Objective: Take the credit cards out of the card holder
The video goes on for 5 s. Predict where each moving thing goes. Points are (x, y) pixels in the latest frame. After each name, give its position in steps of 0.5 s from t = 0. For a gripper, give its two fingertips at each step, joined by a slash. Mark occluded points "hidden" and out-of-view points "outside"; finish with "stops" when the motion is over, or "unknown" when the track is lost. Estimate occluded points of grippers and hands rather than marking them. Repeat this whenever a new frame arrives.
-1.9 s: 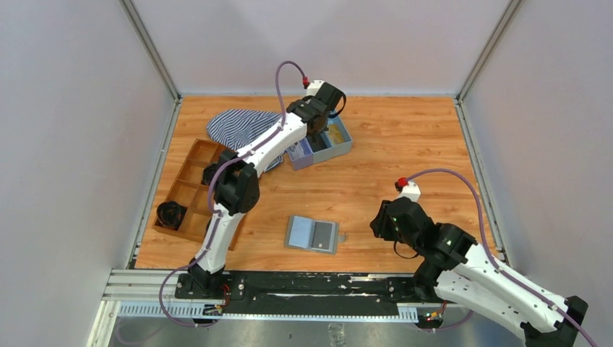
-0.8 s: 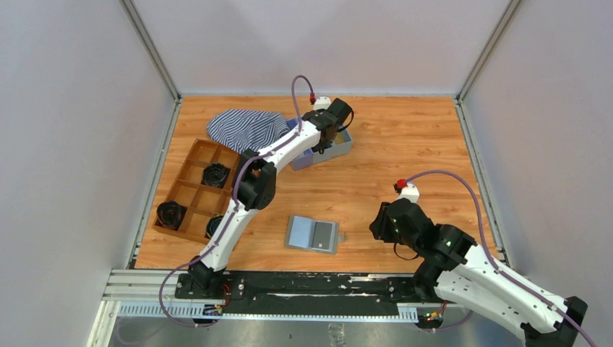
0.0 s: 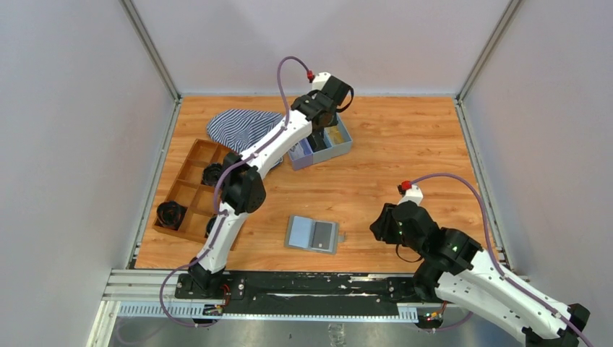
black card: (324, 235) (324, 235) (324, 235) (324, 235) (324, 235) (324, 235) (324, 235) (324, 235) (325, 233) (318, 232) (308, 232)
robot's left gripper: (318, 120)/(327, 119) (315, 134)/(323, 133) (315, 139)/(321, 138) (323, 141)/(323, 141) (325, 136)/(326, 136) (300, 187)/(307, 187) (295, 223)/(301, 222) (296, 226)/(302, 226) (303, 224)/(309, 223) (293, 225)/(300, 224) (277, 202)/(284, 201)
robot's right gripper: (371, 226)/(379, 226) (371, 227)/(379, 227) (371, 227)/(379, 228) (371, 227)/(379, 228) (371, 227)/(379, 228) (355, 232)/(362, 232) (327, 239)/(334, 238) (325, 241)/(332, 241) (320, 237)/(326, 237) (309, 231)/(315, 231) (300, 232)/(306, 231)

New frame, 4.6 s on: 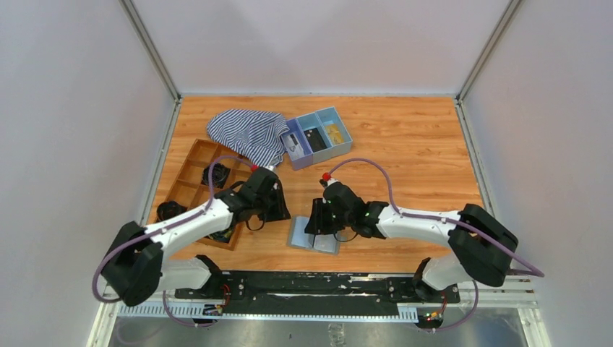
black card: (316, 232) (307, 232) (306, 233) (306, 233) (310, 233) (317, 232) (328, 227) (331, 208) hidden hidden hidden
robot's left gripper: (283, 217)/(290, 216) (277, 207)/(285, 206) (293, 214)/(300, 213) (298, 232)/(305, 231) (301, 233)/(306, 231) (302, 233)/(307, 231) (294, 230)/(300, 229) (289, 211)/(295, 210) (277, 208)/(284, 207) (273, 212)/(280, 211) (271, 213)/(278, 211)
robot's right gripper: (305, 231)/(311, 230) (301, 229)/(307, 229) (314, 232)/(321, 232) (311, 235)/(318, 235) (317, 235)/(318, 235) (325, 233)/(325, 233) (335, 230)/(335, 230) (334, 198)/(334, 198) (321, 143)/(321, 143) (316, 136)/(316, 136) (315, 134)/(316, 134)

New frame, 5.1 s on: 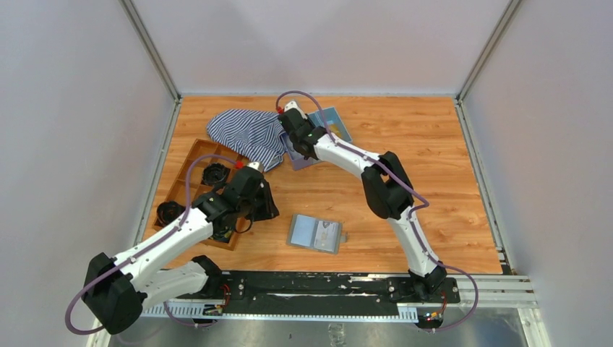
silver-white card: (327, 235) (327, 235) (327, 235) (326, 235) (325, 234) (324, 234) (323, 233) (320, 232) (316, 232) (309, 230) (302, 223)
robot's left gripper: (271, 213)/(278, 212) (275, 214)/(281, 213) (299, 219)/(305, 218) (311, 232)/(317, 231) (312, 237)/(318, 235) (313, 238)/(319, 236) (314, 238)/(319, 237) (315, 236)/(315, 236) (309, 233)/(309, 233) (302, 232)/(302, 232) (295, 221)/(295, 221)
robot's right gripper: (312, 136)/(318, 133) (312, 133)/(319, 130) (344, 180)/(353, 179) (334, 231)/(338, 232) (329, 234)/(333, 235) stops

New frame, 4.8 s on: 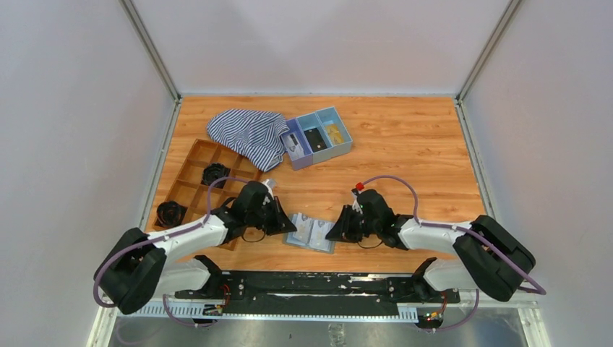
silver-white card: (302, 228) (303, 211) (305, 187) (299, 150) (298, 144) stops
robot's left gripper: (296, 228)/(296, 228) (297, 213)/(297, 213) (299, 190)/(299, 190) (295, 153)/(295, 153) (295, 144)/(295, 144) (294, 144)/(294, 143) (290, 141)/(292, 139) (306, 170)/(312, 168) (313, 212)/(319, 211) (315, 225)/(322, 225) (317, 225)/(325, 224)
robot's right gripper: (326, 237)/(329, 238) (327, 230)/(332, 232) (330, 231)/(336, 232) (334, 231)/(341, 232) stops

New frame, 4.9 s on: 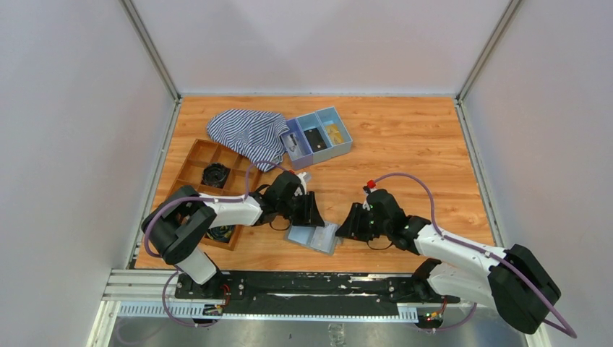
robot's right gripper: (336, 233)/(342, 235) (336, 234)/(341, 235) (336, 233)/(341, 235) (336, 236)/(341, 237) (334, 232)/(339, 234) (323, 235)/(327, 235) (327, 238)/(333, 238) stops

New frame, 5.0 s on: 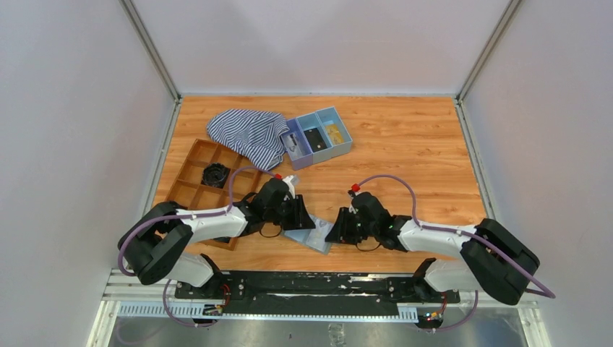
robot's right gripper: (326, 239)/(330, 240) (327, 239)/(331, 240) (327, 240)/(332, 241) (328, 239)/(332, 240) (330, 235)/(334, 236) (335, 235)/(339, 235) (338, 235)/(342, 235) (337, 235)/(342, 236) (331, 233)/(337, 233) (327, 234)/(332, 234) (326, 236)/(331, 236)

